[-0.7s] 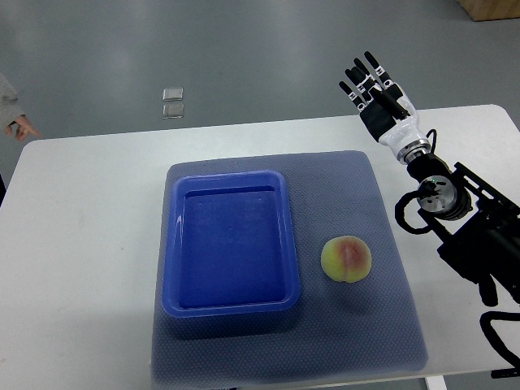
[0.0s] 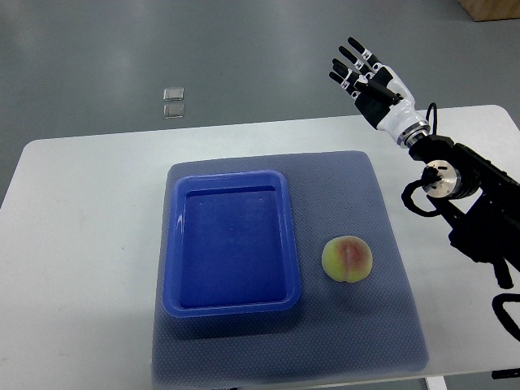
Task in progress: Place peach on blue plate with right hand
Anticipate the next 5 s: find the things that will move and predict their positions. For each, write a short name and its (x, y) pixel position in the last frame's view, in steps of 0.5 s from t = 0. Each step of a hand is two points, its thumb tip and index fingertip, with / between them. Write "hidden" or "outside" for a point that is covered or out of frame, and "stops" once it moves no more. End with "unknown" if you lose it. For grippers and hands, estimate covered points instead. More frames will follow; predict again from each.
yellow-red peach: (346, 259) (346, 259) (346, 259) (346, 259) (346, 259) (346, 259) (346, 260) (355, 181) (343, 111) (275, 132) (213, 208)
right black-and-white robot hand: (360, 85)/(350, 39) (368, 150)/(338, 106) (374, 206)/(329, 164) (371, 239)/(330, 196) (365, 266)/(329, 223) (362, 278)/(327, 234) (353, 281)/(323, 244) (359, 202)/(327, 166) (346, 132)/(313, 94) (277, 153)/(246, 116) (215, 227)/(187, 197)

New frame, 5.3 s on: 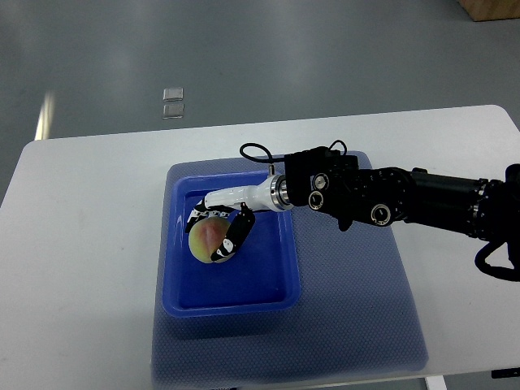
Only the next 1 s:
right black-and-white robot hand: (214, 258)/(187, 231) (231, 257)/(198, 217) (254, 141)/(234, 87)

